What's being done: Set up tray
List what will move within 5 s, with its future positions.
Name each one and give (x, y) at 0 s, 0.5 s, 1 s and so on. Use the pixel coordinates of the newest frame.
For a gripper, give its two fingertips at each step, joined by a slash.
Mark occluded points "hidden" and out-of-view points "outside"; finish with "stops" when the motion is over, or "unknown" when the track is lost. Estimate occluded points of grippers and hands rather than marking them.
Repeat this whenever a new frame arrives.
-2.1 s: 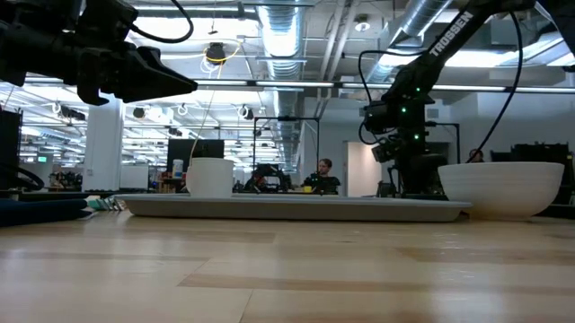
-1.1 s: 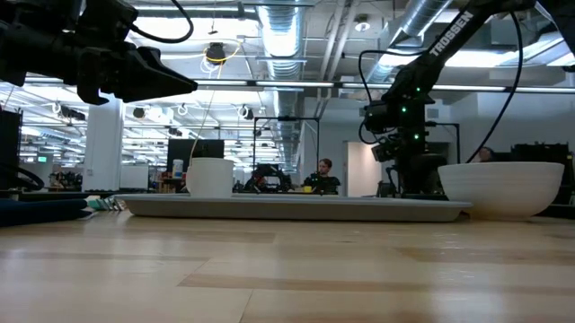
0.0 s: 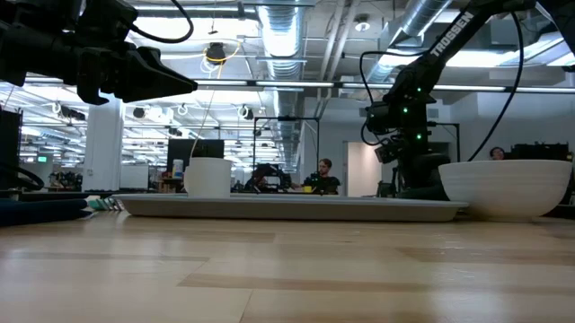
robot's right gripper: (417, 197)/(417, 197) (417, 197)/(416, 196) (417, 198)/(414, 196) (417, 198)/(415, 197) (420, 208)/(418, 207) (420, 208)/(420, 208) (419, 198)/(419, 198) (414, 185)/(414, 185) (410, 184)/(409, 184) (414, 192)/(411, 192) (417, 198)/(413, 196)

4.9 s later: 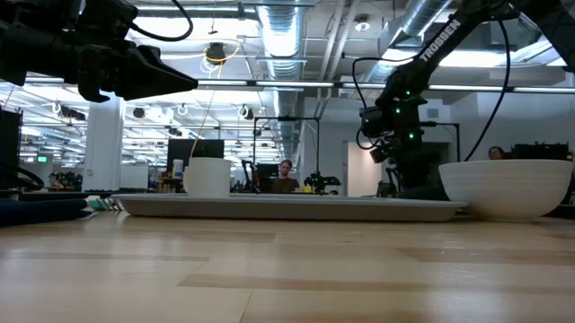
dark blue plate: (426, 197) (423, 200) (424, 199) (425, 195) (415, 178) (370, 152) (325, 130) (322, 145) (328, 170) (321, 169) (315, 169)
light gray tray: (290, 207) (290, 207) (288, 207) (279, 207) stops
robot's right gripper: (416, 198)/(412, 197) (418, 197)/(414, 196) (422, 202)/(420, 202) (421, 187)/(421, 187) (405, 149)/(405, 149) (368, 127)/(368, 127) (335, 122)/(335, 122) (355, 151)/(355, 151) (355, 166)/(355, 167) (353, 166)/(353, 166) (346, 165)/(346, 165)

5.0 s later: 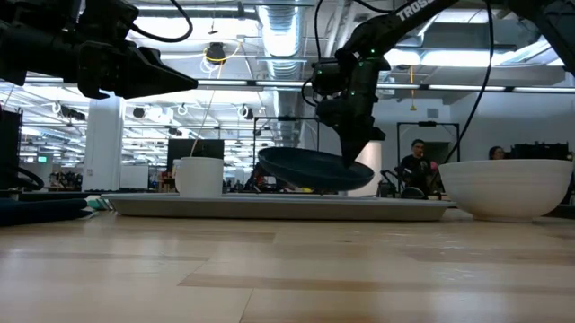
dark blue plate: (315, 169) (312, 168) (310, 167) (299, 165) (292, 167) (299, 143) (323, 119) (355, 107) (361, 92) (351, 81) (344, 75)
robot's left gripper: (198, 83)/(193, 85) (198, 83)/(193, 85) (198, 83)/(193, 85) (198, 82)/(194, 84) (186, 57)/(172, 56) (194, 69)/(184, 66) (226, 47)/(220, 47) (246, 95)/(232, 107) (259, 82)/(243, 99) (262, 67)/(245, 87) (263, 56)/(250, 77)
robot's right gripper: (346, 165)/(346, 165) (342, 165)/(342, 165) (339, 164)/(339, 164) (330, 162)/(330, 162) (324, 160)/(324, 160) (322, 144)/(322, 144) (341, 127)/(341, 127) (353, 121)/(353, 122) (347, 114)/(347, 114) (331, 110)/(331, 110) (327, 107)/(327, 107)

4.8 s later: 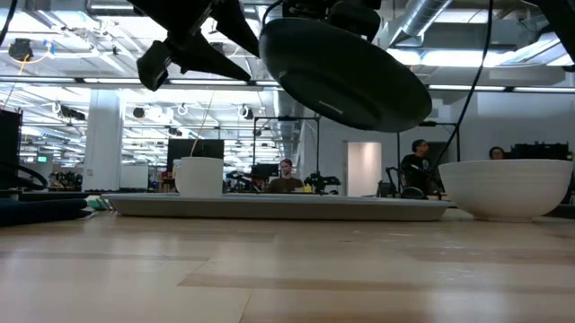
dark blue plate: (345, 75) (343, 74) (340, 80) (334, 71) (317, 52) (299, 72) (272, 99) (248, 128) (241, 155) (241, 170) (239, 177)
robot's left gripper: (266, 58)/(252, 79) (267, 44)/(251, 68) (281, 75)/(265, 99) (272, 88)/(270, 91) (258, 99)/(258, 100) (244, 110)/(243, 111) (212, 135)/(212, 136) (195, 144)/(194, 145) (192, 161)/(190, 162) (193, 179)/(191, 180) (190, 185)/(189, 186)
robot's right gripper: (327, 107)/(327, 107) (327, 107)/(327, 107) (327, 107)/(327, 107) (326, 105)/(326, 106) (318, 103)/(316, 106) (316, 99)/(309, 112) (313, 104)/(310, 115) (320, 113)/(323, 123) (323, 114)/(325, 124) stops

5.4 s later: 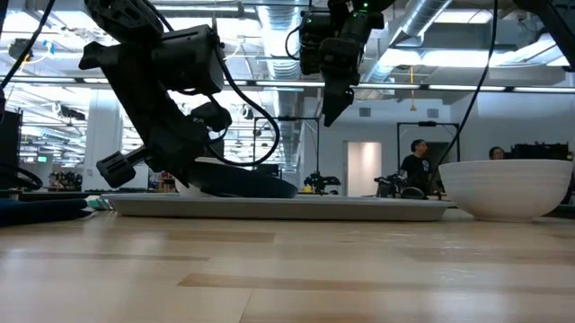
dark blue plate: (237, 183) (236, 187) (235, 191) stops
robot's left gripper: (190, 186)/(188, 187) (192, 187)/(176, 197) (188, 173)/(167, 182) (150, 111)/(124, 103) (165, 122)/(141, 119) (186, 107)/(176, 100) (170, 129)/(155, 123) (152, 103)/(126, 91) (159, 100)/(135, 90) (160, 98)/(136, 87) (163, 100)/(141, 89)
robot's right gripper: (325, 113)/(327, 124) (326, 112)/(326, 123) (328, 112)/(328, 123) (349, 114)/(347, 126) (393, 70)/(391, 87) (423, 21)/(421, 44) (433, 37)/(435, 58) (465, 65)/(472, 80) (490, 116)/(468, 121) (457, 70)/(471, 78) (480, 99)/(489, 108)

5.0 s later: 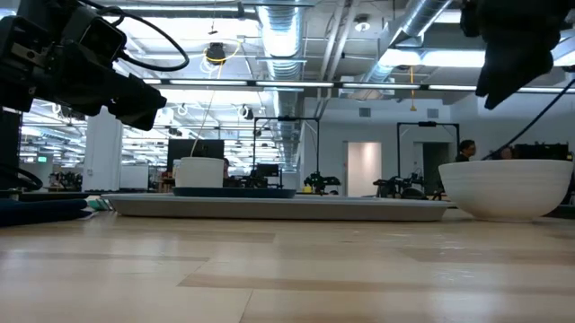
white bowl: (506, 189) (506, 189) (506, 189) (506, 189) (507, 189) (506, 184) (499, 172) (470, 152) (407, 120) (333, 123) (286, 135)
robot's left gripper: (163, 100)/(141, 89) (163, 100)/(141, 90) (163, 100)/(141, 90) (163, 100)/(141, 90) (163, 100)/(141, 89) (163, 100)/(141, 89) (163, 100)/(141, 89) (163, 100)/(141, 89) (163, 100)/(141, 90) (163, 101)/(140, 90) (169, 116)/(152, 107)
robot's right gripper: (480, 99)/(489, 108) (487, 138)/(485, 140) (497, 168)/(490, 164) (517, 197)/(507, 188) (512, 192)/(511, 192) (514, 193)/(514, 193) (519, 188)/(519, 188) (463, 142)/(463, 142) (393, 103)/(393, 103) (322, 108)/(322, 108) (293, 136)/(293, 136)

